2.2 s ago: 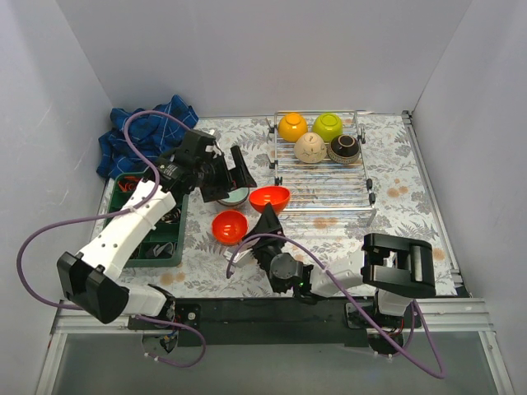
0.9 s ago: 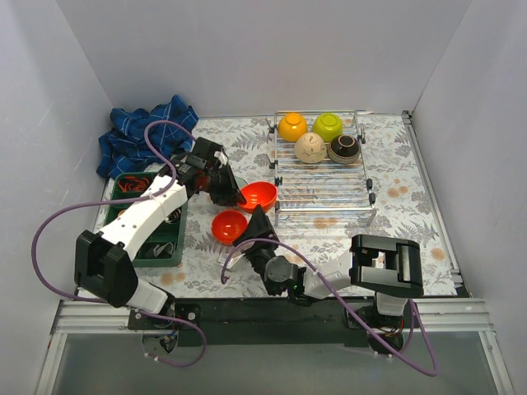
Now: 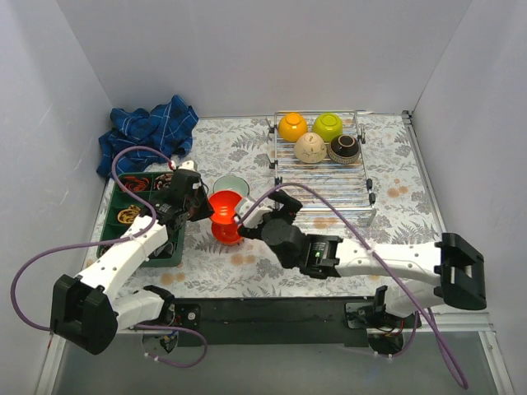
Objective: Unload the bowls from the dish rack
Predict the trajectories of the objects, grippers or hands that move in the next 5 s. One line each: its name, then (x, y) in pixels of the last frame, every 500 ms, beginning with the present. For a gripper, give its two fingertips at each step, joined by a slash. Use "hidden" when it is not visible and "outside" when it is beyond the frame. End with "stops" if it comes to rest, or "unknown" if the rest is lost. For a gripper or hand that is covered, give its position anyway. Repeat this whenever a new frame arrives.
red bowl: (226, 207) (229, 216) (231, 224) stops
robot's left gripper: (209, 209)/(212, 208) (212, 217)/(214, 217) (211, 223)/(220, 221) (211, 219)/(214, 218) (211, 224)/(213, 224) (200, 217)/(220, 210) (190, 216)/(217, 206) stops
robot's right gripper: (259, 213)/(279, 190) (282, 206)/(308, 191) (288, 211)/(313, 199) (290, 210)/(316, 198) (293, 213)/(319, 202) (313, 184)/(340, 172) (328, 164)/(348, 146) (332, 165)/(347, 145) (332, 157)/(347, 138) (333, 161)/(347, 141) (334, 160)/(346, 142)

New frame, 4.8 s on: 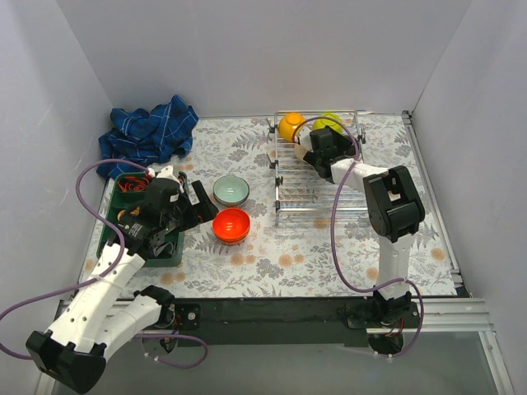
dark patterned bowl: (343, 149) (342, 154) (341, 158) hidden (318, 179) (294, 186) (281, 198) (279, 199) (264, 210) (261, 226) (270, 241)
robot's left gripper: (189, 219)/(217, 209) (188, 220)/(216, 209) (189, 217)/(216, 207) (194, 209)/(221, 201) (218, 201)/(242, 195) (244, 196)/(266, 192) (258, 192)/(273, 188) (266, 200)/(268, 200) (248, 212)/(250, 212) (243, 226)/(245, 226) (254, 241)/(256, 241)
robot's right gripper: (333, 160)/(347, 142) (334, 161)/(344, 145) (331, 171)/(342, 154) (320, 175)/(338, 161) (302, 175)/(323, 170) (292, 176)/(309, 178) (285, 188)/(296, 194) (283, 188)/(292, 195) (283, 198)/(293, 205) (295, 200)/(315, 201) (307, 207)/(331, 205)

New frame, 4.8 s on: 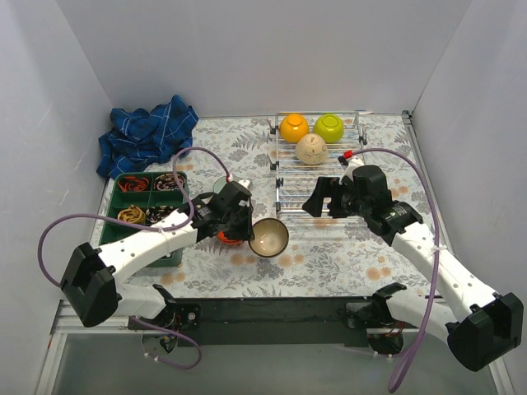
dark patterned bowl: (268, 237) (271, 246) stops
beige bowl: (310, 148) (310, 148) (310, 148) (310, 148) (310, 148) (310, 148) (310, 148) (310, 148) (311, 151) (316, 160) (325, 168)
robot's left gripper: (251, 237)/(253, 237) (253, 243)/(256, 243) (251, 248)/(254, 248) (246, 238)/(271, 240) (240, 213)/(271, 213) (225, 213)/(256, 210) (221, 214)/(251, 211) (219, 215)/(249, 211) (216, 216)/(246, 211) (217, 217)/(246, 211) (229, 213)/(257, 206)
robot's right gripper: (303, 206)/(327, 205) (310, 207)/(334, 205) (314, 205)/(338, 204) (319, 190)/(341, 195) (322, 143)/(339, 155) (315, 143)/(329, 158) (316, 140)/(328, 156) (316, 140)/(325, 155) (316, 142)/(325, 155) (319, 149)/(333, 158) (321, 168)/(344, 157)

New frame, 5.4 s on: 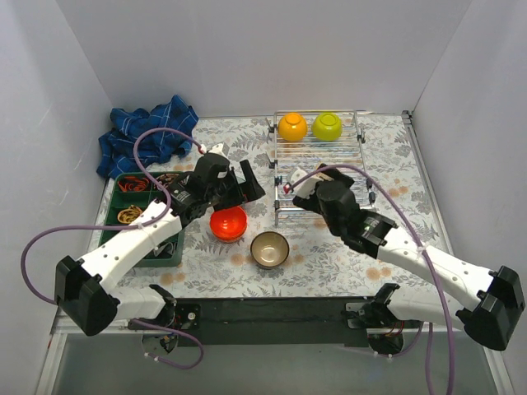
beige bowl: (324, 178) (315, 183) (303, 183) (296, 183) (294, 184) (286, 176) (273, 163) (243, 170) (258, 211) (274, 234) (273, 244)
robot's left gripper: (236, 200)/(263, 191) (239, 183)/(266, 173) (248, 173)/(275, 163) (255, 179)/(281, 168) (267, 189)/(284, 181) (276, 193)/(277, 192) (260, 165)/(262, 164) (229, 176)/(231, 176) (241, 212)/(244, 212) (257, 232)/(260, 232) (256, 240)/(258, 241)
robot's right gripper: (316, 189)/(333, 169) (303, 197)/(310, 178) (292, 199)/(293, 182) (288, 199)/(284, 186) (286, 200)/(280, 189) (284, 203)/(276, 193) (290, 203)/(288, 190) (289, 200)/(302, 180) (303, 185)/(329, 170) (310, 189)/(336, 182) (314, 194)/(340, 188)

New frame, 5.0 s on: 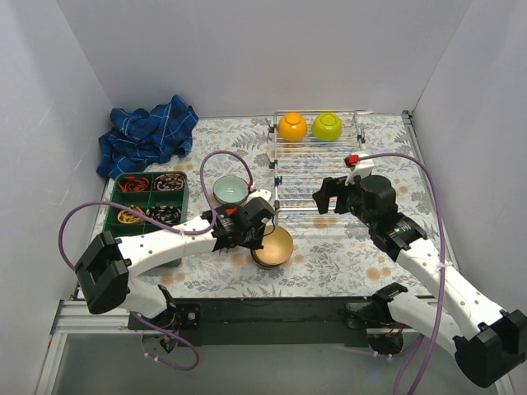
lime green bowl: (327, 127) (327, 127) (327, 127) (327, 127) (327, 127) hidden (327, 127) (328, 127) (332, 130) (331, 143) (314, 163)
robot's left gripper: (257, 240)/(259, 241) (253, 243)/(262, 245) (250, 243)/(258, 243) (252, 245)/(253, 245) (245, 226)/(268, 226) (217, 208)/(248, 202) (215, 213)/(246, 208) (212, 217)/(243, 212) (211, 217)/(242, 211) (215, 211)/(245, 205) (237, 195)/(263, 193)
robot's right gripper: (314, 194)/(340, 188) (316, 197)/(342, 191) (318, 198)/(343, 192) (317, 201)/(343, 194) (319, 170)/(345, 158) (313, 135)/(334, 120) (311, 132)/(330, 116) (313, 133)/(329, 117) (319, 139)/(330, 126) (316, 137)/(332, 127) (305, 159)/(322, 154)

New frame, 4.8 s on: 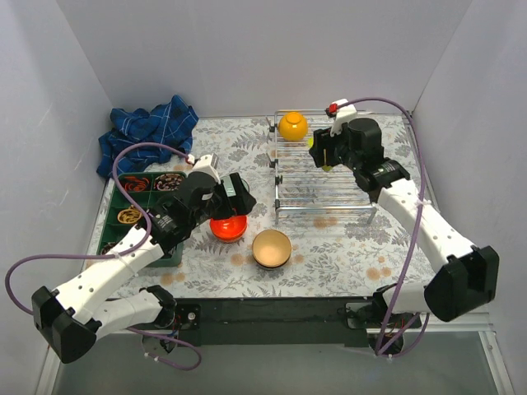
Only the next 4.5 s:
lime green bowl: (323, 154) (300, 178) (288, 194) (281, 198) (262, 200) (241, 224) (231, 256) (232, 262) stops
robot's left gripper: (227, 204)/(255, 199) (251, 190)/(275, 189) (267, 196)/(279, 194) (274, 199)/(275, 199) (247, 201)/(248, 201) (215, 241)/(217, 240) (209, 269)/(211, 268) (208, 269)/(225, 261) (197, 243)/(225, 230) (195, 240)/(224, 227)
robot's right gripper: (310, 150)/(329, 143) (298, 170)/(310, 169) (292, 181)/(300, 183) (292, 186)/(298, 189) (291, 193)/(303, 196) (302, 191)/(323, 191) (305, 193)/(327, 192) (302, 188)/(325, 188) (301, 136)/(320, 146) (295, 118)/(309, 131)

